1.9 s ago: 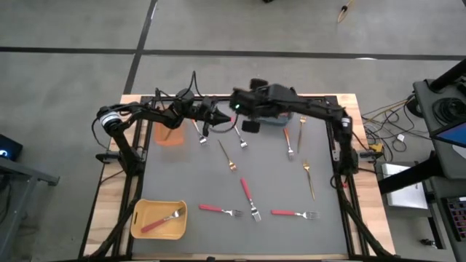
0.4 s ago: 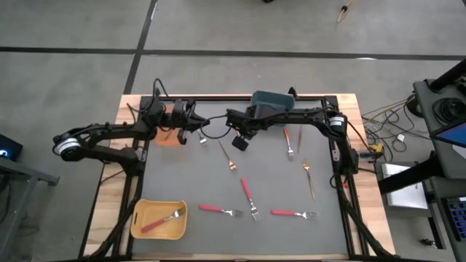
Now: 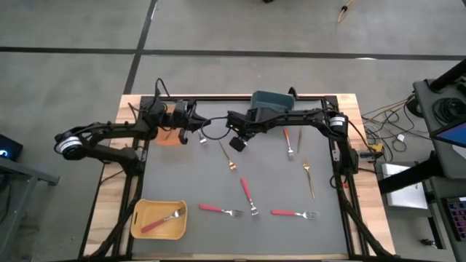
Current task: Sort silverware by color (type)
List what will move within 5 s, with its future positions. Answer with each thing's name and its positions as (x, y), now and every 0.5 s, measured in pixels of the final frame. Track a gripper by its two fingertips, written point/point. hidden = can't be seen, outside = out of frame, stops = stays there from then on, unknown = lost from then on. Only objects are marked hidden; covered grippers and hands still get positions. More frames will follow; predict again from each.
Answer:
robot's right gripper: (243, 133)/(243, 133) (238, 133)/(242, 129) (236, 134)/(242, 128) (234, 134)/(240, 129) (235, 137)/(242, 131) (236, 140)/(242, 135) (239, 143)/(245, 137) (242, 144)/(247, 138) (244, 143)/(246, 140) (246, 142)/(246, 142) (254, 139)/(254, 139)

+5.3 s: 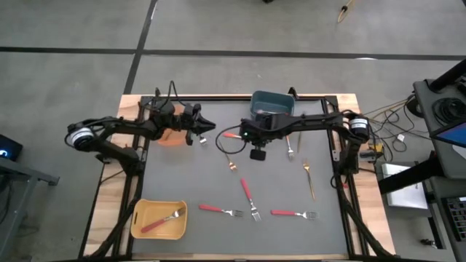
robot's left gripper: (216, 126)/(216, 127) (229, 127)/(228, 131) (238, 131)/(237, 135) (242, 133)/(242, 137) (242, 135)/(242, 141) (244, 137)/(244, 143) (243, 139)/(243, 143) stops
robot's right gripper: (254, 140)/(254, 140) (253, 143)/(253, 143) (254, 125)/(254, 125) (251, 114)/(251, 114) (253, 117)/(253, 117) stops

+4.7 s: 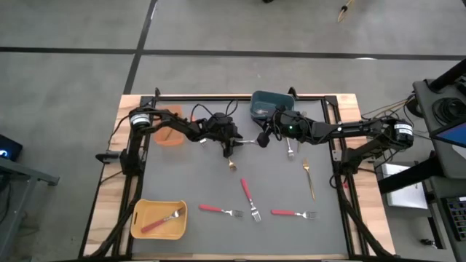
orange-handled silver fork: (242, 141) (241, 141) (240, 135) (229, 118) (228, 112) (233, 116) (239, 116) (244, 114) (245, 115) (248, 124) (258, 131)
robot's left gripper: (242, 139)/(242, 144) (242, 142)/(242, 142) (241, 135)/(241, 135) (225, 115)/(225, 115) (226, 112)/(226, 112) (235, 114)/(235, 114) (245, 114)/(245, 114) (246, 113)/(246, 113) (246, 112)/(247, 114) (246, 119)/(248, 123) (239, 129)/(239, 135)
robot's right gripper: (253, 119)/(253, 119) (253, 119)/(253, 119) (253, 119)/(253, 119) (254, 115)/(254, 115) (252, 109)/(255, 108) (251, 106)/(257, 104) (253, 103)/(259, 101) (257, 101)/(258, 100) (256, 103)/(256, 102) (254, 111)/(254, 111) (254, 120)/(254, 120)

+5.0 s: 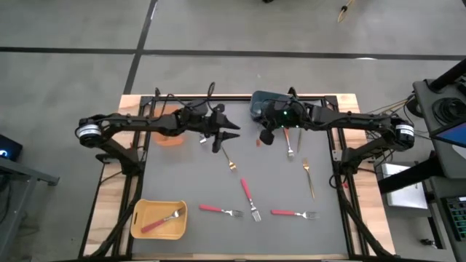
orange-handled silver fork: (258, 131) (254, 134) (254, 135) (253, 136) (252, 132) (252, 129) (251, 128) (250, 126) (241, 118) (232, 111) (230, 104)
robot's left gripper: (239, 129)/(239, 135) (239, 131)/(239, 137) (253, 133)/(252, 141) (254, 136)/(254, 138) (255, 134)/(255, 134) (254, 128)/(254, 128) (254, 128)/(254, 128) (253, 128)/(253, 128) (244, 116)/(244, 116) (232, 108)/(232, 108) (231, 100)/(231, 100)
robot's right gripper: (254, 120)/(254, 120) (250, 123)/(250, 123) (248, 127)/(248, 127) (248, 127)/(248, 126) (249, 124)/(250, 120) (249, 122)/(252, 114) (248, 119)/(253, 110) (247, 117)/(252, 107) (247, 110)/(252, 101) (247, 118)/(252, 109) (236, 114)/(243, 106)

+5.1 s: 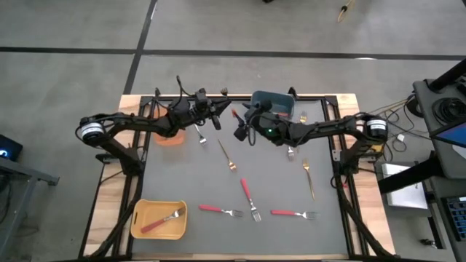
orange-handled silver fork: (229, 103) (229, 103) (229, 103) (230, 102) (230, 102) (231, 102) (232, 101) (242, 92) (255, 88) (267, 94) (277, 100)
robot's left gripper: (231, 100)/(231, 100) (231, 101)/(231, 101) (231, 101)/(231, 101) (231, 101)/(231, 101) (231, 102)/(231, 102) (231, 102)/(231, 102) (230, 103)/(232, 107) (225, 109)/(228, 115) (215, 93)/(219, 99) (201, 77)/(206, 82) (190, 62)/(196, 67)
robot's right gripper: (234, 111)/(242, 103) (226, 107)/(234, 100) (227, 106)/(235, 99) (230, 104)/(231, 102) (231, 104)/(231, 103) (231, 104)/(231, 104) (233, 104)/(233, 104) (248, 97)/(248, 97) (259, 88)/(259, 88) (274, 98)/(274, 97) (281, 103)/(281, 103)

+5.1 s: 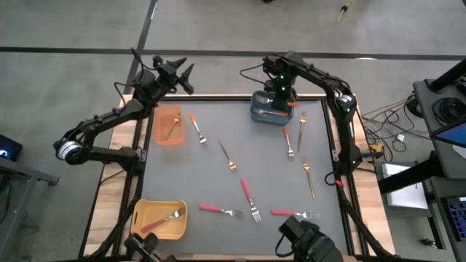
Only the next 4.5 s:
orange-handled silver fork: (278, 102) (275, 105) (275, 105) (275, 107) (273, 108) stops
robot's right gripper: (282, 106)/(282, 105) (276, 107)/(276, 107) (277, 108)/(277, 108) (276, 109)/(276, 109) (275, 109)/(275, 108) (275, 109)/(276, 106) (267, 108)/(267, 106) stops

